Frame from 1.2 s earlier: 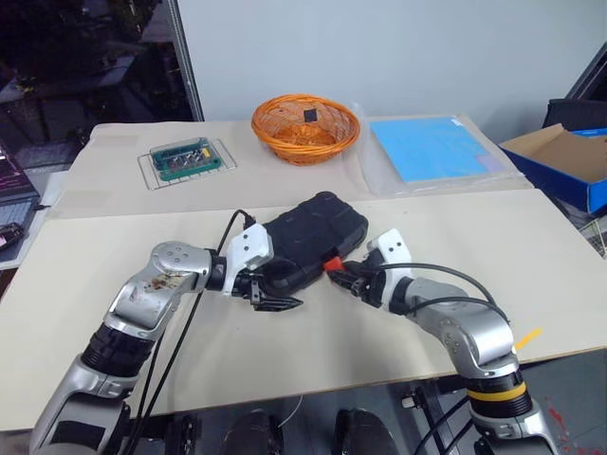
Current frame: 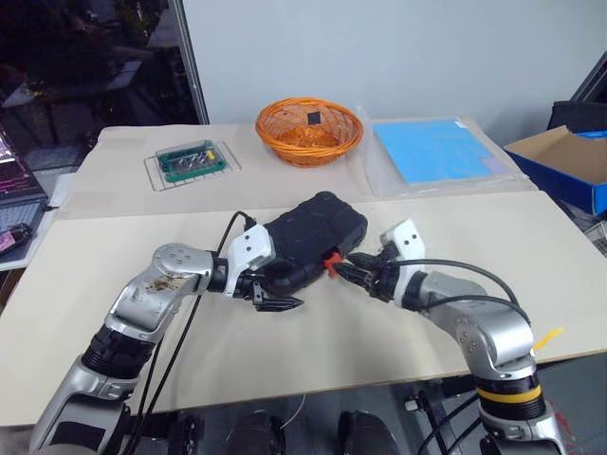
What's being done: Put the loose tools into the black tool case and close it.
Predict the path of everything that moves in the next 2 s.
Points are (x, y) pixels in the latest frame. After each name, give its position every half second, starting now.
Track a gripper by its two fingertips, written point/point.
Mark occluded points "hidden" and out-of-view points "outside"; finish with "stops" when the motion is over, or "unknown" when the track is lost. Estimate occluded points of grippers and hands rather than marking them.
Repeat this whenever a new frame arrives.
left gripper: (304, 302)/(294, 264) (304, 300)/(294, 263) (305, 299)/(294, 262) (306, 299)/(296, 262) (298, 286)/(284, 254)
right gripper: (332, 265)/(346, 256) (333, 269)/(341, 277) (326, 265)/(338, 287) (316, 246)/(326, 272) (336, 246)/(343, 231)

